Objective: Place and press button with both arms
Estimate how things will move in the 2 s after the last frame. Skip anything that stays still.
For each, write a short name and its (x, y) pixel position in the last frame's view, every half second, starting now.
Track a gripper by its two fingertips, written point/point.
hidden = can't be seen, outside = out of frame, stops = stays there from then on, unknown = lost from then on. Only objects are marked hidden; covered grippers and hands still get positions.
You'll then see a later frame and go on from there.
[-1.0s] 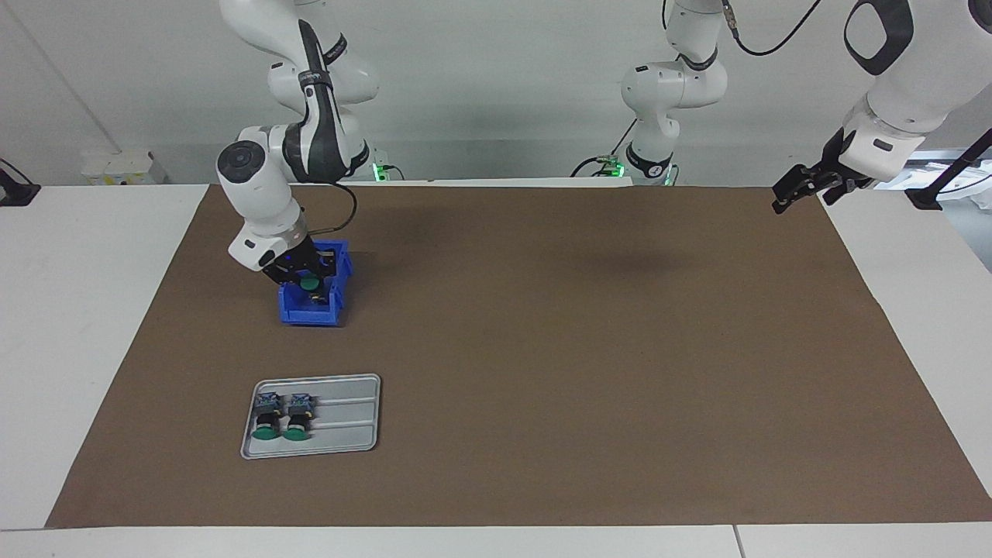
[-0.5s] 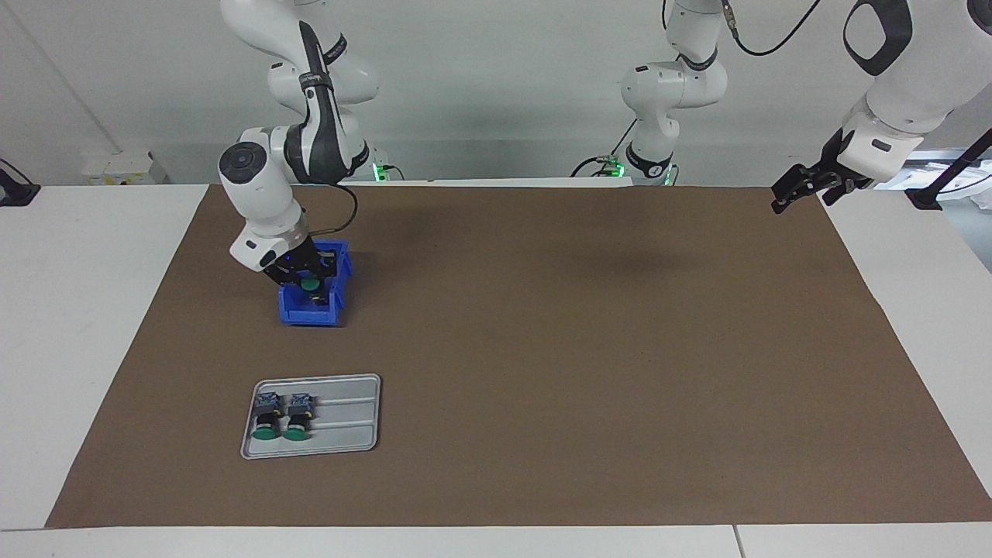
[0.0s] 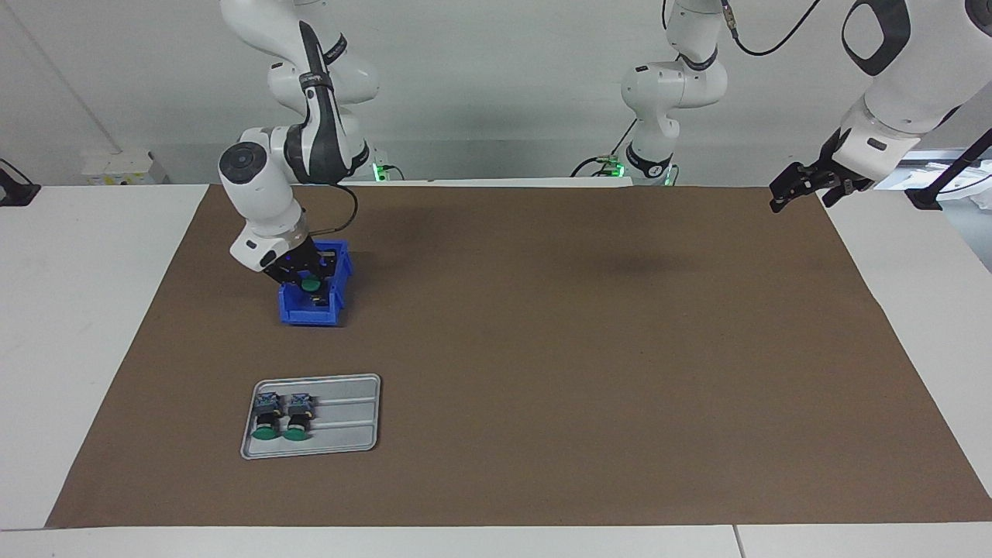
robot's right gripper: (305, 288)/(325, 285) (301, 286)/(323, 283) (279, 263)/(307, 259) (218, 214)/(274, 209) (206, 209)/(264, 204)

